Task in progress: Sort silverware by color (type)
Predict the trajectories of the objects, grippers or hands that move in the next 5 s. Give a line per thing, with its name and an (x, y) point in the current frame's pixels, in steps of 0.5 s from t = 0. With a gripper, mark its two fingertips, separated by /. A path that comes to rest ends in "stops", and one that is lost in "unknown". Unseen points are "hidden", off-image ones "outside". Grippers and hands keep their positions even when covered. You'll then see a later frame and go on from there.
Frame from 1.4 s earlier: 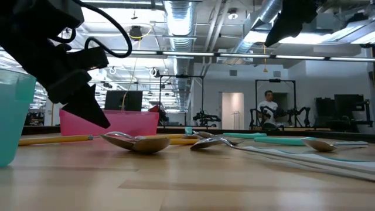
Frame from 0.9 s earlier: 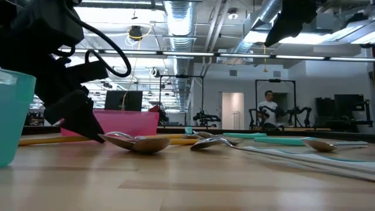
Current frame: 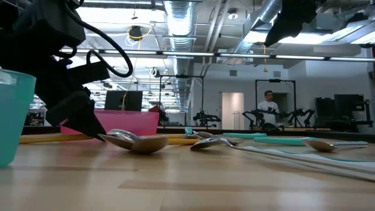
wooden-handled spoon: (76, 137) (81, 101) (87, 65) (92, 29) (90, 23) (87, 17) (85, 11) (83, 5) (86, 1) (93, 1) (100, 1)
robot's left gripper: (106, 137)/(106, 137) (119, 97)/(119, 97) (118, 44)/(118, 44) (107, 20)/(107, 20) (105, 5)/(105, 5) (105, 5)/(105, 5) outside outside outside outside outside
robot's right gripper: (265, 41)/(265, 45) (265, 41)/(264, 44) (261, 50)/(260, 53) (247, 41)/(246, 44) (242, 35)/(242, 39) (242, 34)/(241, 38) (220, 4)/(220, 9) outside/(175, 1) outside outside outside

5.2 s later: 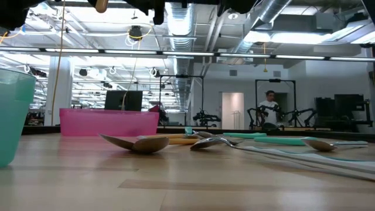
wooden-handled spoon: (103, 1) (103, 1) (103, 1) (103, 1) (105, 1) (106, 1) (106, 1) (107, 1) (108, 2) stops
robot's right gripper: outside outside outside outside outside outside outside outside outside/(99, 8) outside/(100, 4) outside

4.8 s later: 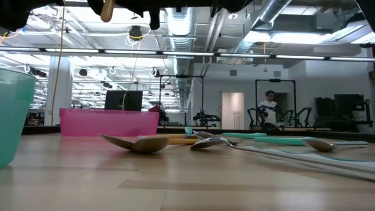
wooden-handled spoon: (110, 2) (111, 4) (113, 6) (120, 11) (132, 24) (131, 52) (120, 72) (122, 84) (124, 94) (125, 99) (123, 99)
robot's right gripper: outside outside outside outside (123, 26)/(125, 28) (124, 66)/(125, 67) (118, 86)/(120, 86) (129, 93)/(131, 92) (129, 112)/(131, 112) stops

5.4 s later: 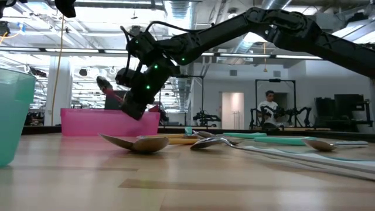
robot's right gripper: (129, 114)/(131, 112) (129, 114)/(131, 111) (127, 114)/(128, 111) (127, 115)/(130, 110) (128, 114)/(131, 108) (129, 115)/(132, 109) (134, 114)/(136, 108) (134, 102)/(136, 97) (174, 58)/(175, 57) (232, 44)/(233, 46) (260, 63)/(261, 65)

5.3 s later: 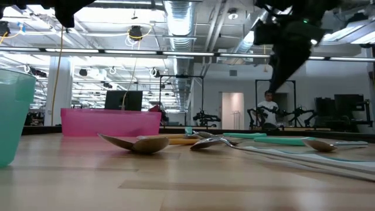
white-handled spoon: (336, 145) (336, 145) (336, 145) (333, 143) (325, 139) (316, 135) (274, 106) (231, 68) (225, 21) (248, 2) hidden
teal-handled spoon: (270, 141) (270, 141) (270, 141) (268, 140) (264, 140) (260, 140) (258, 139) stops
robot's right gripper: (273, 90)/(270, 93) (325, 125)/(312, 123) (344, 146)/(328, 142) (338, 156)/(322, 152) (338, 157)/(330, 154) (309, 145)/(308, 145) (257, 113)/(257, 113) (210, 60)/(210, 60) outside outside outside

